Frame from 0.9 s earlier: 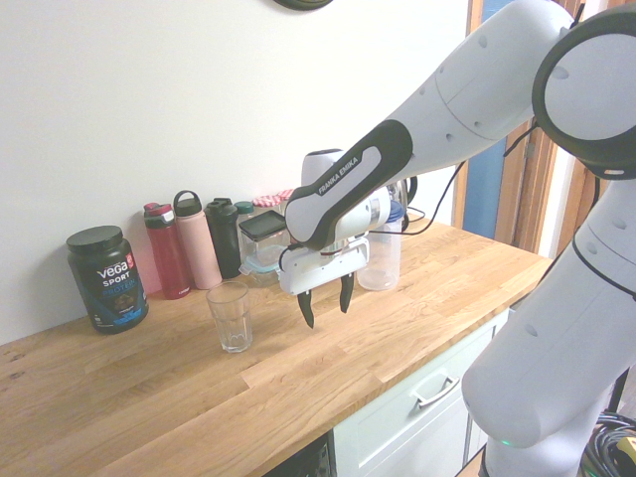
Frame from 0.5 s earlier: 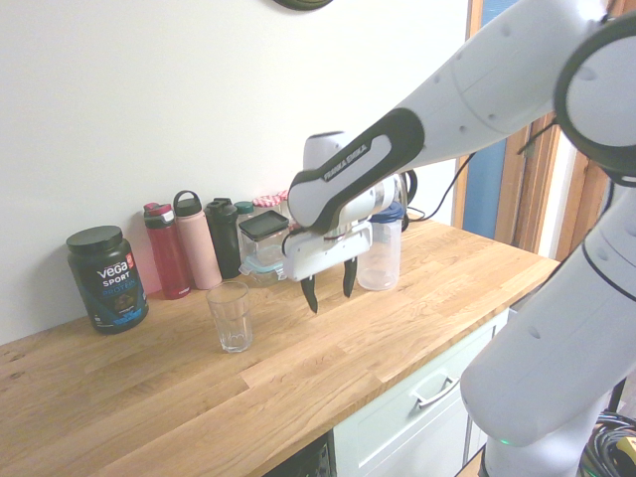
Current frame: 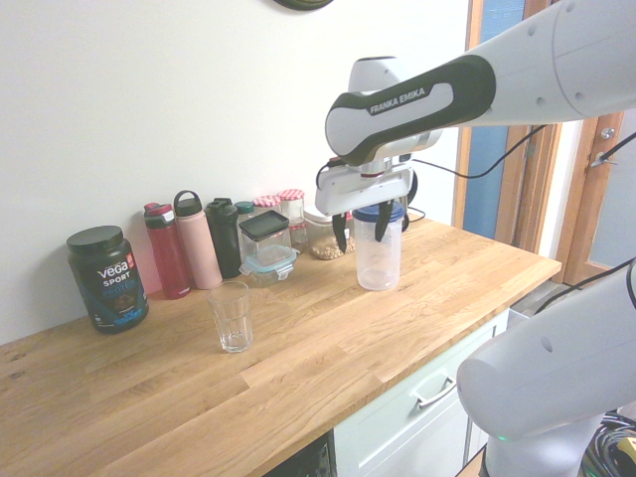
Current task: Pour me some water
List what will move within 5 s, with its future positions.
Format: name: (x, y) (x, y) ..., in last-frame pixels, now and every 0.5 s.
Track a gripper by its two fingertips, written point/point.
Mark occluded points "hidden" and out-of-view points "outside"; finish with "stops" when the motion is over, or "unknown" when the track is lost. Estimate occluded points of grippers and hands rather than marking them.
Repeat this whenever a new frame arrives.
clear pitcher with blue lid: (379, 246) (379, 246) (379, 246) (379, 246) (378, 246) (374, 246) (374, 229) (339, 234) (299, 249) (287, 252) (281, 252)
white gripper with black fingers: (344, 252)/(379, 241) (378, 234)/(412, 226) (376, 242)/(407, 234) (378, 245)/(402, 237) (382, 244)/(400, 236) (384, 244)/(399, 236) (392, 221)/(404, 213) (360, 219)/(367, 211) (318, 228)/(320, 220) (298, 229)/(299, 221) (288, 229)/(290, 221)

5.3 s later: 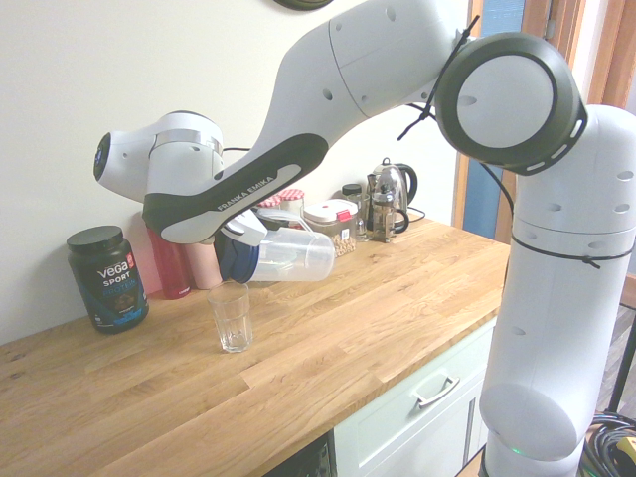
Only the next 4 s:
clear pitcher with blue lid: (276, 252) (273, 248) (277, 231) (307, 208) (336, 231) (360, 231) (376, 243) (372, 246) (373, 248)
white gripper with black fingers: (283, 230)/(285, 222) (282, 224)/(284, 217) (290, 205)/(294, 198) (325, 187)/(329, 180) (358, 217)/(367, 209) (378, 227)/(390, 218) (391, 241)/(404, 232) (387, 244)/(401, 234) (384, 244)/(399, 237)

